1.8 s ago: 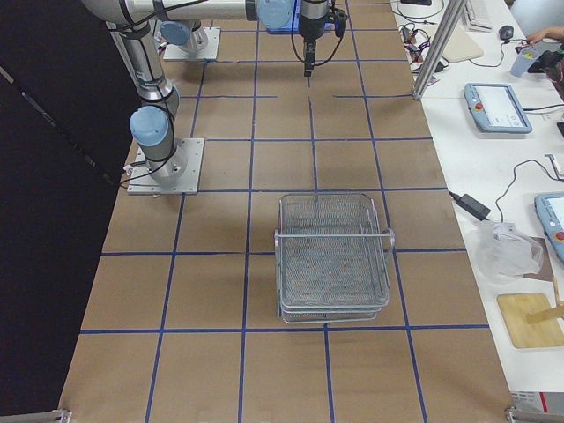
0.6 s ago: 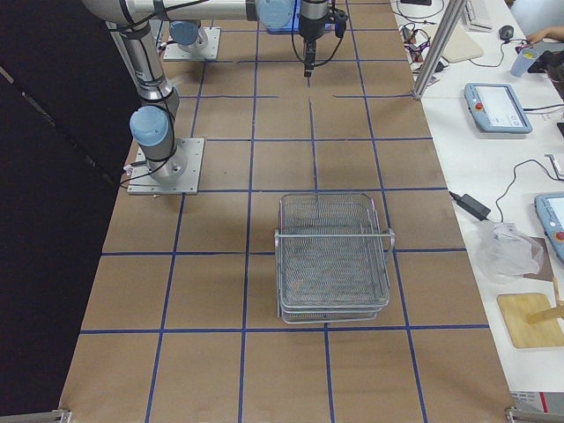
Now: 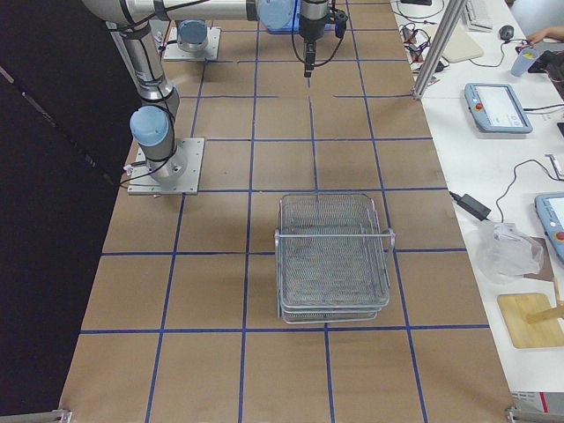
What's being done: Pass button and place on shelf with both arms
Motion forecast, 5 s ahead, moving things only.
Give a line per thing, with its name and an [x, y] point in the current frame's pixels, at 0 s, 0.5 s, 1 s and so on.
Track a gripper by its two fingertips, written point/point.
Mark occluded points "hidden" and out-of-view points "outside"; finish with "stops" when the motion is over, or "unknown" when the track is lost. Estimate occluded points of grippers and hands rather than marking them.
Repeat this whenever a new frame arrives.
robot's left gripper: [315, 2]/[307, 10] [313, 5]/[305, 12] [309, 10]/[301, 16] [305, 15]/[299, 19] [307, 13]/[303, 16] [320, 13]/[312, 14] [323, 29]/[314, 28] [321, 45]/[311, 44] [313, 55]/[302, 53] [304, 50]/[293, 48] [297, 43]/[285, 42]
robot's right gripper: [307, 59]/[307, 77] [307, 59]/[307, 77] [303, 59]/[303, 77] [302, 59]/[302, 77] [302, 58]/[301, 76] [302, 50]/[304, 69] [302, 49]/[312, 68] [303, 57]/[319, 77] [293, 47]/[316, 60] [289, 52]/[315, 56] [286, 45]/[313, 48]

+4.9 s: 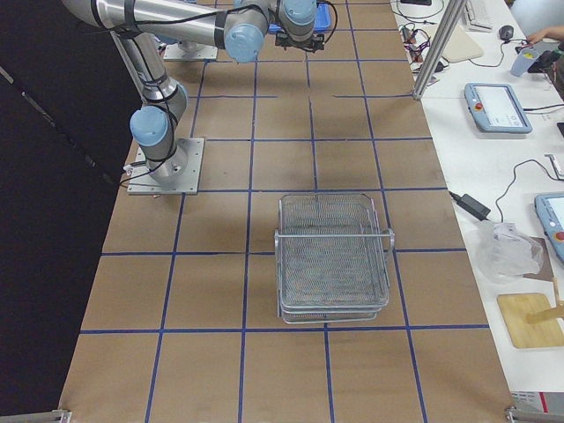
red push button: hidden hidden hidden [285, 33] [285, 32] [285, 32] [292, 56] [300, 82] [311, 118] [322, 158] [334, 199]
robot's left gripper: [297, 44]/[286, 43] [295, 42]/[283, 40] [293, 39]/[281, 38] [292, 39]/[280, 37] [292, 38]/[280, 36] [292, 36]/[277, 34] [298, 30]/[273, 27] [300, 21]/[276, 19] [304, 2]/[286, 6] outside outside
robot's right gripper: [287, 48]/[313, 51] [283, 38]/[309, 40] [279, 35]/[305, 36] [274, 32]/[300, 34] [274, 30]/[296, 32] [281, 32]/[291, 32] [282, 34]/[292, 34] [293, 68]/[304, 70] [312, 135]/[323, 139] [331, 181]/[343, 185] [329, 204]/[341, 208]

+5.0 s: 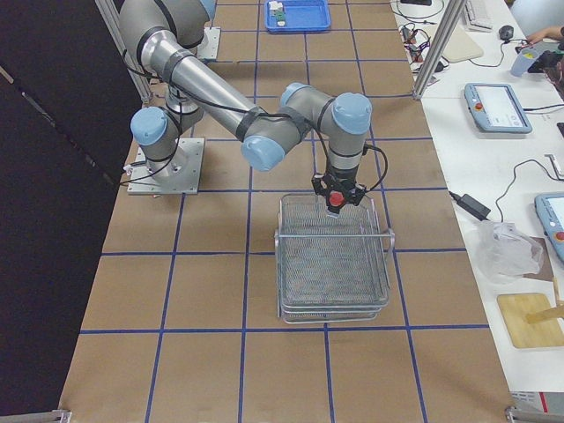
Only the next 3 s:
red push button: [335, 203] [330, 204] [326, 205] stops
robot's right gripper: [328, 205]/[340, 209] [322, 205]/[339, 211] [314, 191]/[342, 203] [306, 155]/[331, 172] [300, 97]/[317, 114] [296, 59]/[304, 75] [300, 57]/[303, 74]

